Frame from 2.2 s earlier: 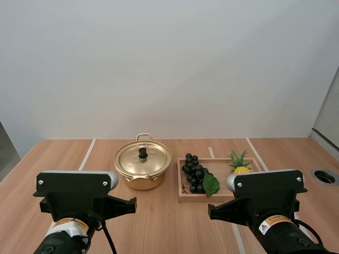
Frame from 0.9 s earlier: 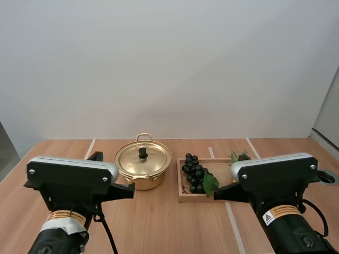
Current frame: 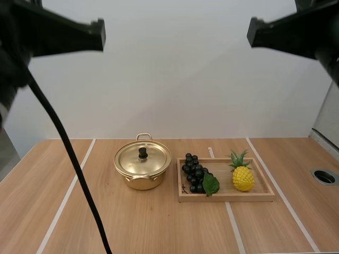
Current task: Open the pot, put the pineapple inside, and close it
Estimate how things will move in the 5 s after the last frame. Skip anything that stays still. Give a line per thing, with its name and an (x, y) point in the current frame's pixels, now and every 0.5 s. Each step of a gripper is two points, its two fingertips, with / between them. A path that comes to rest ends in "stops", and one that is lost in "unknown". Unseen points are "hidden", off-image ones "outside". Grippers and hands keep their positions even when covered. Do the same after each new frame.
gold pot lid with black knob: (142, 158) (142, 158) (142, 158) (142, 158) (142, 158) (142, 158) (142, 158) (142, 158) (142, 158) (142, 156) (141, 144)
robot's left gripper: outside outside (107, 13)/(107, 13) (133, 57)/(133, 57) (132, 116)/(141, 119) (133, 142)/(146, 147) (138, 148)/(151, 153) (138, 146)/(151, 151) (139, 151)/(151, 156) (143, 153)/(150, 156) (143, 137)/(149, 140)
robot's right gripper: outside outside (278, 40)/(278, 40) (281, 72)/(281, 72) (273, 114)/(273, 114) (268, 121)/(269, 120) (263, 121)/(264, 121) (251, 146)/(262, 142) (249, 147)/(262, 142) (249, 148)/(263, 142) (239, 168)/(263, 157)

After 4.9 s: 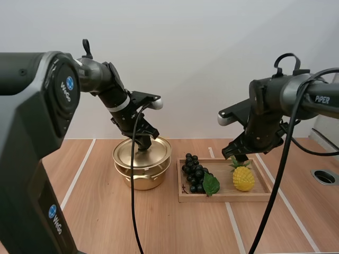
gold pot lid with black knob: (142, 151) (138, 115) (135, 96) (127, 65) (123, 46) hidden hidden hidden hidden hidden hidden
yellow toy pineapple: (242, 174) (242, 174) (242, 174) (242, 174) (242, 174) (242, 174) (244, 139) (225, 96) (191, 77) (157, 111) (145, 138)
robot's left gripper: (143, 145)/(150, 147) (139, 105)/(146, 109) (135, 85)/(143, 90) (131, 68)/(140, 74) (112, 3)/(124, 10) outside outside outside outside outside outside
robot's right gripper: (240, 160)/(264, 150) (239, 175)/(263, 167) (231, 180)/(254, 174) (230, 183)/(253, 177) (230, 186)/(252, 179) (231, 185)/(251, 178) (233, 163)/(253, 157) (224, 87)/(246, 81) (177, 87)/(197, 79) (146, 126)/(163, 116) (137, 149)/(152, 139)

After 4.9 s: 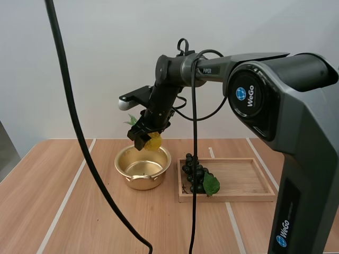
gold pot lid with black knob: hidden hidden hidden hidden hidden hidden hidden hidden (105, 0) (116, 30) (127, 85)
yellow toy pineapple: (146, 135) (145, 150) (146, 157) (147, 161) (146, 162) (145, 165) stops
robot's left gripper: outside outside outside outside outside outside outside outside outside (113, 9)/(124, 15) (127, 75)/(137, 78)
robot's right gripper: (138, 146)/(153, 136) (136, 164)/(150, 154) (137, 171)/(151, 162) (137, 171)/(152, 160) (137, 170)/(153, 159) (130, 135)/(146, 124) (137, 106)/(155, 93) (185, 79)/(205, 62) (231, 64)/(259, 49) (245, 76)/(259, 69) (253, 74)/(253, 74)

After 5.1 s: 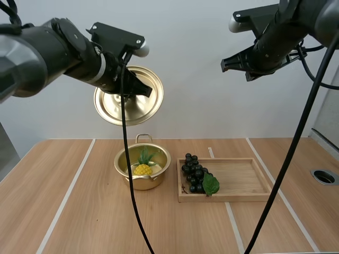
gold pot lid with black knob: (129, 96) (138, 130) (139, 148) (139, 154) (141, 156) stops
robot's left gripper: (128, 83)/(137, 87) (137, 121)/(145, 123) (139, 140)/(147, 143) (138, 147)/(145, 150) (143, 147)/(150, 149) (140, 147)/(154, 153) (137, 119)/(157, 128) (132, 60)/(134, 61) (101, 15)/(101, 15) (20, 16)/(20, 16) (67, 108)/(67, 108)
robot's right gripper: (251, 76)/(251, 76) (246, 103)/(246, 103) (245, 115)/(245, 115) (245, 114)/(245, 114) (245, 114)/(245, 114) (245, 115)/(245, 115) (245, 115)/(245, 115) (254, 90)/(254, 90) (272, 51)/(273, 51) (294, 4)/(295, 4) (261, 87)/(261, 87)

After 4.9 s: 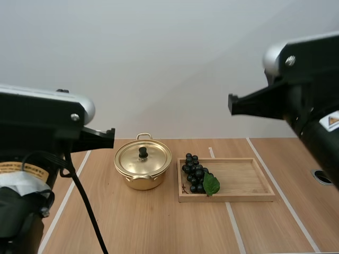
robot's left gripper: (62, 97)/(62, 97) (73, 137)/(73, 137) (90, 168)/(92, 168) (81, 177)/(96, 179) (83, 183)/(99, 184) (84, 183)/(99, 184) (92, 183)/(92, 183) stops
robot's right gripper: (272, 65)/(272, 65) (249, 127)/(249, 127) (240, 166)/(240, 166) (243, 185)/(243, 185) (242, 189)/(242, 189) (239, 189)/(239, 189) stops

